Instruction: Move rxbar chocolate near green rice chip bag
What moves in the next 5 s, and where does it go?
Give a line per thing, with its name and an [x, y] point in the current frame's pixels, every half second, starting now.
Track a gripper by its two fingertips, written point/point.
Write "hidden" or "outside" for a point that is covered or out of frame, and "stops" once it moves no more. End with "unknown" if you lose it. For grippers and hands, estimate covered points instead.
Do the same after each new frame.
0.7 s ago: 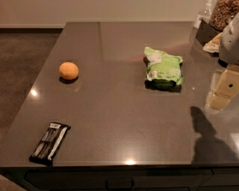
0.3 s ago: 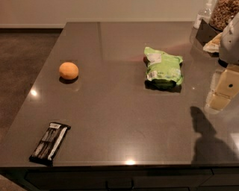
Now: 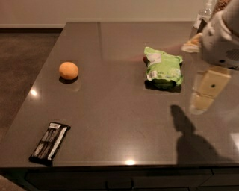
black rxbar chocolate bar: [50, 144] [50, 144] [50, 144] [50, 144] [50, 144] [50, 144] [50, 144] [50, 144] [50, 144] [51, 143] [55, 137]
robot gripper with beige fingers: [196, 112]/[183, 48] [170, 115]/[149, 53] [144, 125]/[116, 64] [116, 138]/[84, 79] [92, 148]/[61, 93] [75, 154]/[46, 102] [67, 157]/[40, 109] [67, 151]/[42, 114] [68, 145]/[45, 119] [67, 139]/[53, 123] [70, 134]/[59, 118]

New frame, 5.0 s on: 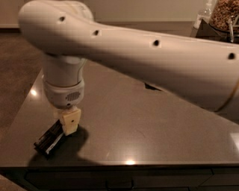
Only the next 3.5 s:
black rxbar chocolate bar: [55, 137] [71, 115] [87, 94] [101, 84] [115, 74] [127, 68] [132, 70] [135, 75]
robot gripper with beige fingers: [70, 134]/[59, 118] [86, 113]/[76, 98] [101, 93]/[93, 79] [114, 84]/[107, 70] [127, 74]/[121, 61] [137, 69]/[132, 56] [142, 71]/[137, 59] [146, 81]/[138, 56]

